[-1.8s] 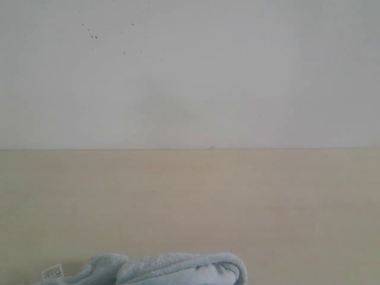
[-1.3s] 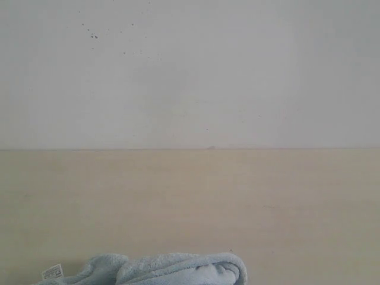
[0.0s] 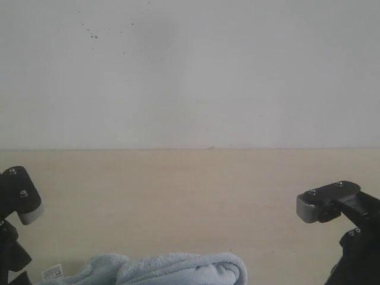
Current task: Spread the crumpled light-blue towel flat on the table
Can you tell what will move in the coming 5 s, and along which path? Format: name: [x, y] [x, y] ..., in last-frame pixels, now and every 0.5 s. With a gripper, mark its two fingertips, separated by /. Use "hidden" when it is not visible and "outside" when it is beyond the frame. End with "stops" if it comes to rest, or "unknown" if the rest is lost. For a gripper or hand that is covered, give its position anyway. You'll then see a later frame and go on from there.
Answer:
light-blue towel: [159, 272] [159, 272] [159, 272] [159, 272] [159, 272] [162, 272] [156, 270] [192, 276] [199, 277] stops
robot's left gripper: [27, 265]/outside outside [4, 277]/outside [23, 244]/[44, 281] [23, 275]/outside outside outside outside outside outside [32, 284]/outside

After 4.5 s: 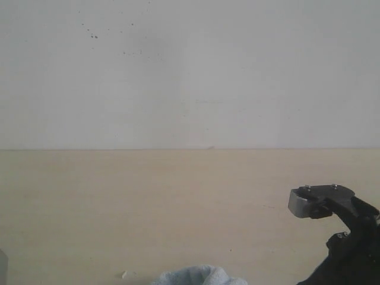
light-blue towel: [199, 277] [199, 277] [199, 277] [199, 277] [199, 277] [199, 277] [108, 252] [57, 232] stops
robot's left gripper: outside [32, 284]/outside [9, 262]/[15, 275] outside outside outside [3, 265]/[5, 269] outside outside outside outside
robot's right gripper: outside outside outside outside outside outside outside outside/[229, 279] outside outside [174, 268]/[174, 268]

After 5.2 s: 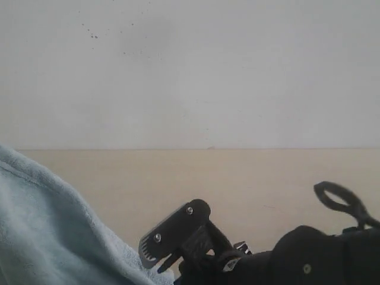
light-blue towel: [56, 230] [62, 225] [81, 212] [129, 192] [118, 233] [108, 244] [107, 245] [109, 246] [111, 247] [115, 247] [120, 248]
robot's left gripper: outside outside outside outside [17, 158]/[19, 161] [35, 162]/[37, 165] [36, 168]/[39, 171] [39, 175]/[41, 177] [38, 176]/[41, 178] [38, 176]/[41, 178] [36, 178]/[39, 181]
robot's right gripper: outside outside [185, 160]/[186, 159] [253, 151]/[253, 151] [229, 220]/[249, 197] outside outside outside outside outside outside

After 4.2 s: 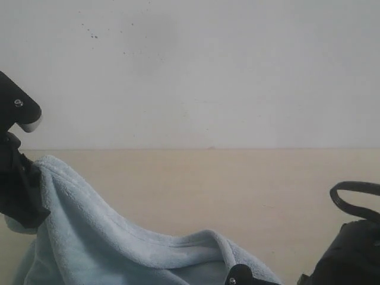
light-blue towel: [112, 247] [117, 247] [123, 248] [123, 248] [120, 249] [128, 246] [144, 240] [181, 148] [208, 196] [211, 234] [202, 237]
robot's left gripper: [38, 176]/[41, 178] [38, 176]/[41, 178] [36, 178]/[39, 181] [36, 179]/[38, 181] [33, 182]/[35, 185] [32, 183]/[35, 185] [32, 183]/[35, 185] outside outside/[2, 116] [68, 178]/[69, 180] [61, 145]/[82, 170]
robot's right gripper: outside outside [335, 283]/[339, 280] [306, 272]/[325, 254] outside outside [338, 271]/[339, 270] outside outside [364, 158]/[365, 158] [370, 164]/[374, 163]

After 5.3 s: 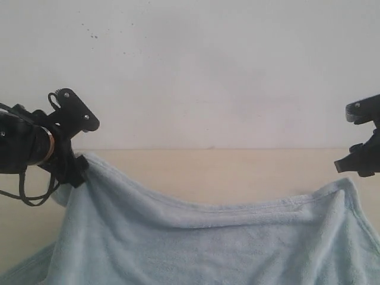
light-blue towel: [196, 239] [156, 232] [144, 229] [150, 232] [154, 234] [157, 235] [157, 235] [157, 235] [157, 235] [190, 229] [190, 229]
robot's left gripper: [47, 131]/[76, 162] [35, 135]/[38, 137] outside outside/[33, 154] [55, 135]/[105, 137] outside/[47, 167] [66, 168]/[116, 165] [95, 185]/[140, 175] [100, 183]/[144, 170] stops
robot's right gripper: [351, 164]/outside [332, 146]/[333, 146] [260, 163]/[261, 162] [247, 169]/[248, 169] [252, 175]/[252, 175] [247, 166]/[247, 166] [237, 161]/[237, 161] [242, 169]/[242, 169] [240, 185]/[240, 185] [298, 179]/[298, 179] [308, 152]/[308, 152]

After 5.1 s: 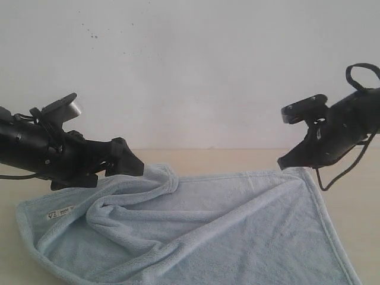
robot's left gripper: [100, 181]/[144, 170] [125, 185]/[163, 162] [157, 173]/[179, 145] [166, 165]/[167, 164] [167, 161]/[168, 159] [168, 161]/[169, 159] [171, 155]/[173, 154] [171, 155]/[172, 153] [170, 154]/[171, 153] stops
robot's right gripper: [308, 162]/[308, 162] [312, 250]/[312, 250] [329, 279]/[329, 279] [340, 266]/[340, 266] [339, 262]/[340, 262] [349, 283]/[349, 283] outside outside outside outside outside

